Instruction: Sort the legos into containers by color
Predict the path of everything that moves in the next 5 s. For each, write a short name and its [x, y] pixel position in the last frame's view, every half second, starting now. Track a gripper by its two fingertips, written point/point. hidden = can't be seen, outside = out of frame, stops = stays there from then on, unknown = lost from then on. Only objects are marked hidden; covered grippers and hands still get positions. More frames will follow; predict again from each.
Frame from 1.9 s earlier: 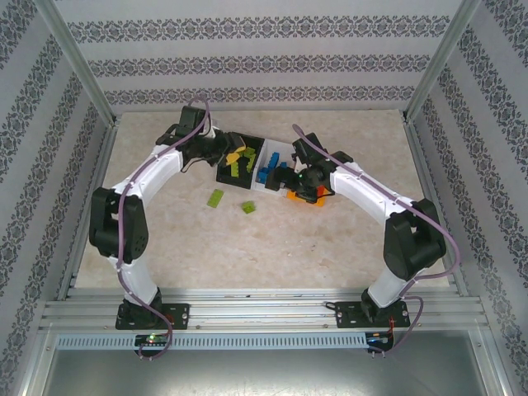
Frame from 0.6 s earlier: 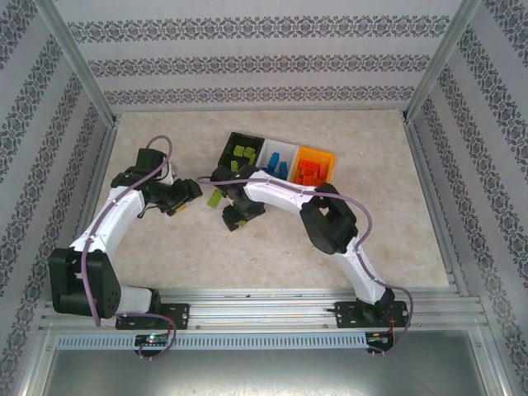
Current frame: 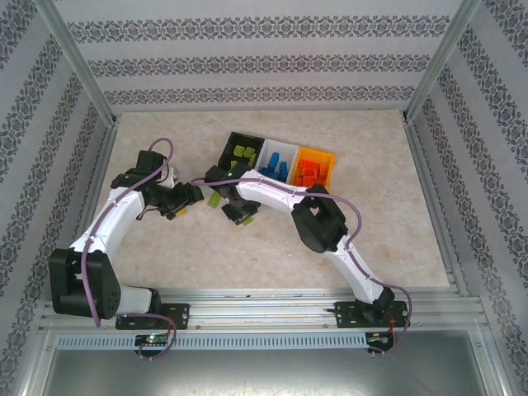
small green lego brick: [246, 219] [235, 172] [246, 159] [242, 166] [237, 172] stops
long green lego brick: [215, 198] [215, 198] [215, 198] [215, 198] [215, 198] [215, 198] [215, 199] [214, 198] [213, 196] [213, 194] [224, 166]
robot's left gripper: [187, 209]/[201, 200] [184, 204]/[199, 196] [182, 209]/[198, 201] [182, 212]/[198, 204] [180, 203]/[198, 198] [203, 196]/[221, 198] [208, 199]/[224, 204] [210, 199]/[223, 204] [213, 200]/[221, 203] [209, 193]/[217, 195] [220, 158]/[228, 158]
robot's right gripper: [243, 220]/[249, 215] [233, 169]/[241, 166] [247, 153]/[256, 154] [237, 151]/[254, 154] [242, 159]/[260, 161] [272, 191]/[291, 194] [279, 198]/[298, 201] [279, 196]/[298, 199] [275, 194]/[294, 197] [270, 193]/[289, 196] [270, 191]/[289, 194]

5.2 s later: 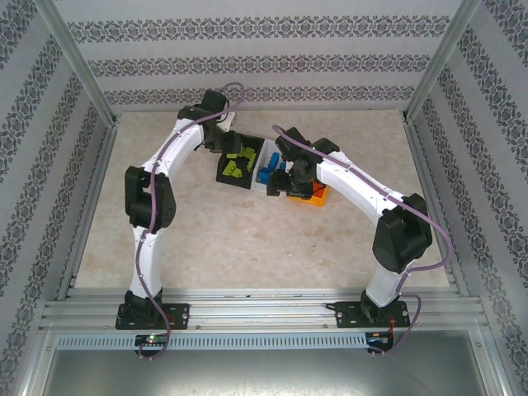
long green lego brick: [233, 153] [240, 160] stops
robot's left gripper: [228, 150]/[236, 151] [236, 159]/[244, 159] [237, 161]/[250, 160] [234, 158]/[250, 158] [222, 155]/[242, 157] [194, 179]/[222, 184] [182, 194]/[211, 196] [186, 192]/[214, 191] [187, 182]/[214, 179] [147, 185]/[175, 182] [155, 191]/[181, 189]
robot's right gripper: [274, 194]/[293, 197] [282, 195]/[302, 197] [281, 194]/[302, 197] [286, 201]/[306, 204] [286, 202]/[306, 206] [283, 191]/[305, 196] [260, 182]/[287, 178] [290, 170]/[319, 164] [343, 179]/[373, 179] [339, 176]/[367, 176] [340, 174]/[368, 174]

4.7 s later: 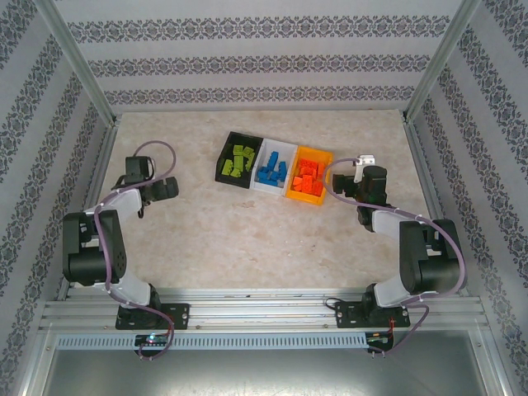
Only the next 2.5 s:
robot's left gripper: [143, 192]/[171, 187] [158, 189]/[184, 188] [158, 189]/[185, 190] [156, 183]/[183, 184] stops

